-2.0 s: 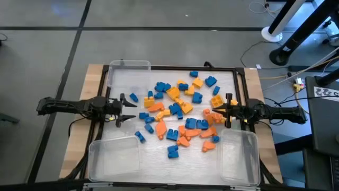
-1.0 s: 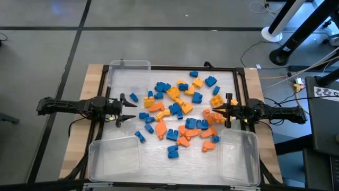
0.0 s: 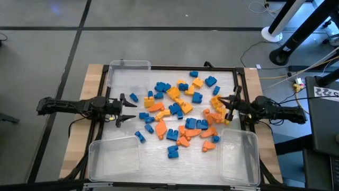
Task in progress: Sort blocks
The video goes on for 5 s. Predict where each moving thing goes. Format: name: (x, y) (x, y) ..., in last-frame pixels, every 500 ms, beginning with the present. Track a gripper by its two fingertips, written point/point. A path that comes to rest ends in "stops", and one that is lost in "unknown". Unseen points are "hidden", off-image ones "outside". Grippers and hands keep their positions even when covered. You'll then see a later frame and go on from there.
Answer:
robot's right gripper: (217, 98)/(217, 97) (223, 85)/(227, 79) (225, 83)/(226, 77) (225, 78)/(225, 73) (215, 84)/(214, 80) (214, 86)/(213, 82) (213, 85)/(212, 81) (211, 87)/(210, 83) (206, 86)/(205, 83) (200, 86)/(200, 82) (201, 84)/(200, 81)

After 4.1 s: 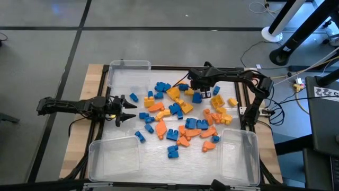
robot's right gripper: (204, 87)/(203, 83) (200, 86)/(200, 82) (200, 83)/(200, 80) (200, 81)/(200, 79) (203, 80)/(203, 79) (196, 86)/(196, 86) (177, 80)/(177, 80) (151, 77)/(151, 77) (142, 77)/(142, 77) (142, 77)/(142, 75) (141, 74)/(141, 68)

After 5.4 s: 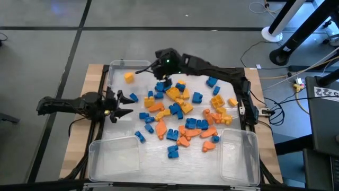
blue block: (144, 116) (144, 116) (144, 116) (144, 116) (144, 116) (144, 116) (144, 116) (144, 116) (145, 117) (143, 113) (140, 108)
robot's left gripper: (135, 103)/(134, 111) (142, 103)/(141, 112) (140, 109)/(139, 118) (141, 112)/(139, 121) (142, 114)/(142, 122) (143, 111)/(143, 120) (142, 112)/(143, 120) (143, 113)/(143, 121) (142, 115)/(142, 118) (142, 112)/(143, 116) (141, 109)/(141, 113)
robot's right gripper: (154, 72)/(152, 66) (181, 65)/(180, 58) (189, 84)/(187, 77) (197, 92)/(197, 86) (194, 103)/(194, 96) (194, 105)/(193, 99) (194, 105)/(193, 99) (194, 105)/(194, 99) (194, 105)/(194, 99) (194, 104)/(194, 98) (187, 102)/(187, 96)

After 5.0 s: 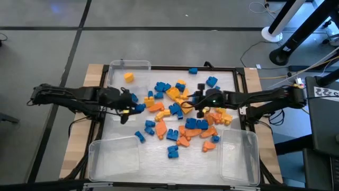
blue block: (140, 108) (132, 132) (129, 140) (127, 147) (125, 152) stops
yellow block: (180, 102) (180, 102) (180, 102) (180, 102) (180, 102) (180, 102) (179, 102) (178, 101) (172, 99) (156, 88) (142, 78)
robot's left gripper: (141, 109)/(141, 113) (132, 134)/(131, 138) (124, 149)/(124, 152) (123, 150)/(125, 152) (120, 149)/(123, 150) (123, 149)/(125, 150) (126, 145)/(127, 147) (132, 137)/(132, 141) (136, 125)/(137, 130) (137, 123)/(137, 128) (138, 121)/(139, 126)
robot's right gripper: (187, 102)/(187, 96) (184, 105)/(183, 100) (183, 104)/(183, 99) (183, 104)/(183, 99) (183, 104)/(183, 99) (183, 104)/(183, 99) (183, 100)/(182, 96) (180, 99)/(180, 98) (172, 97)/(172, 96) (156, 83)/(156, 82) (142, 73)/(143, 72)

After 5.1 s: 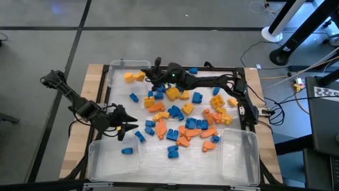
blue block: (127, 151) (127, 151) (127, 151) (127, 151) (127, 151) (127, 151) (127, 151) (127, 152) (127, 152) (126, 159) (125, 164)
yellow block: (139, 76) (138, 74) (142, 73) (141, 80) (130, 88) stops
clear plastic container: (115, 159) (115, 159) (115, 159) (115, 159) (115, 159) (115, 159) (115, 159) (115, 159) (114, 160) (112, 165) (110, 169)
robot's left gripper: (138, 121)/(139, 126) (138, 121)/(139, 126) (138, 121)/(139, 126) (138, 121)/(139, 126) (138, 117)/(139, 122) (138, 108)/(140, 112) (137, 118)/(138, 122) (140, 128)/(139, 133) stops
robot's right gripper: (141, 71)/(141, 70) (140, 69)/(141, 67) (141, 70)/(142, 65) (143, 73)/(143, 68) (145, 71)/(145, 65) (166, 77)/(164, 71) (182, 98)/(179, 92) (188, 111)/(185, 105) (189, 118)/(187, 113) stops

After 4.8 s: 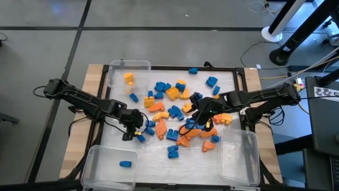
blue block: (140, 137) (139, 137) (139, 138) (138, 139) (138, 139) (139, 140) (139, 140) (144, 134) (141, 139) (130, 151) (120, 160)
robot's left gripper: (140, 129)/(138, 134) (139, 129)/(138, 134) (137, 132)/(136, 137) (139, 134)/(136, 139) (137, 134)/(135, 139) (137, 136)/(135, 141) (138, 138)/(137, 141) (144, 133)/(143, 136) (144, 128)/(143, 132) (125, 156)/(123, 159) (115, 158)/(116, 161)

